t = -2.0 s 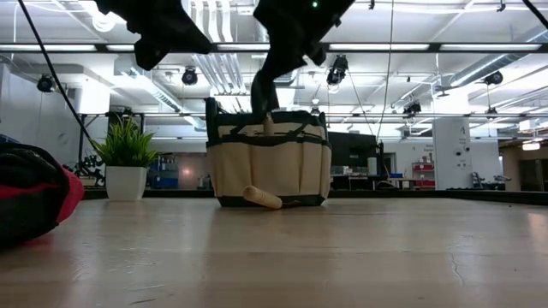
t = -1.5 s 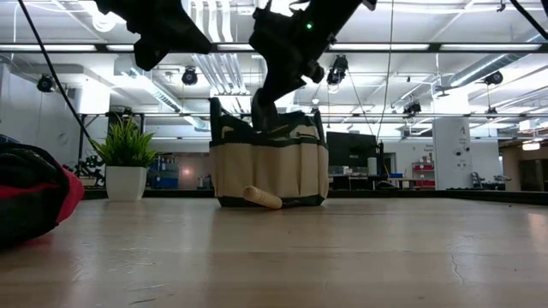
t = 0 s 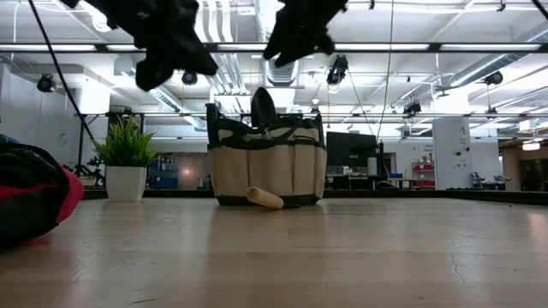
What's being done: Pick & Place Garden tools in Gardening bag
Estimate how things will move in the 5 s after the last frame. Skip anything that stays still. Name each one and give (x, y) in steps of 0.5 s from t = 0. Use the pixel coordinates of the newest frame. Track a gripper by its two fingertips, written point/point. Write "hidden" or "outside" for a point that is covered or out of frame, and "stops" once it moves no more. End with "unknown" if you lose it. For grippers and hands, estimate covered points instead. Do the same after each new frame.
narrow garden trowel with wooden handle: (272, 199) (272, 199) (273, 200) (272, 189) (264, 148) (249, 92) (234, 35) (242, 7) (286, 23) (289, 57) (281, 86)
robot's left gripper: (212, 67)/(214, 64) (240, 138)/(258, 119) (259, 191)/(284, 181) (258, 203)/(266, 200) (279, 95)/(283, 88) (239, 26)/(242, 20) outside (223, 8)/outside (198, 15)/(201, 2) stops
robot's right gripper: (262, 62)/(272, 68) (306, 9)/(312, 19) outside/(341, 4) (340, 6)/(342, 16) outside/(336, 10) outside outside outside (293, 5)/(293, 5) (291, 42)/(291, 42) (281, 65)/(281, 65)

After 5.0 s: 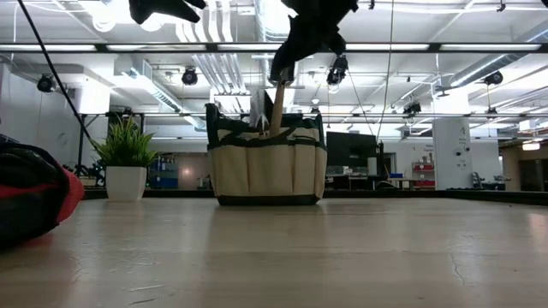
narrow garden trowel with wooden handle: (281, 86) (279, 102) (278, 117) (277, 133) stops
red and black gardening gloves: (33, 194) (33, 194) (33, 194) (33, 194) (32, 191) (31, 172) (51, 144) (149, 96) (227, 55) (261, 47) (269, 62)
robot's left gripper: (197, 18)/(202, 5) (196, 22)/(201, 10) (193, 26)/(198, 13) (139, 72)/(123, 54) (80, 122)/(43, 97) (45, 211)/(6, 198) (28, 203)/(27, 203) (126, 118)/(126, 117) (206, 29)/(206, 29) (231, 32)/(231, 32) (239, 54)/(240, 52)
robot's right gripper: (281, 65)/(281, 65) (275, 82)/(275, 82) (270, 80)/(279, 84) (267, 14)/(280, 29) (271, 23)/(283, 36) (275, 28)/(287, 40) (275, 29)/(287, 41) (276, 29)/(287, 40) (281, 13)/(292, 26) outside/(299, 12) outside/(298, 14)

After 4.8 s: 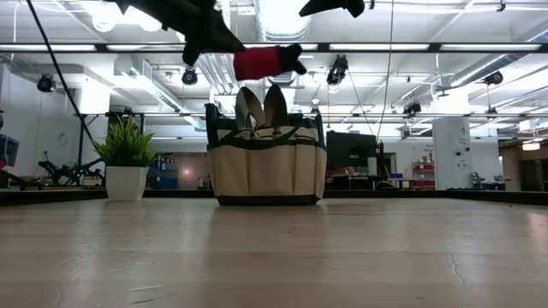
robot's left gripper: (240, 46)/(240, 46) (244, 55)/(246, 51) (234, 37)/(236, 32) outside outside (156, 23)/(156, 22) (146, 61)/(146, 60) (145, 82)/(145, 82) (145, 92)/(145, 91) stops
robot's right gripper: outside/(298, 14) (288, 1)/(298, 15) (290, 10)/(300, 23) (305, 0)/(305, 1) (355, 6)/(355, 6) (394, 48)/(394, 48) (398, 62)/(398, 62) (410, 81)/(410, 81) (410, 90)/(410, 90) stops

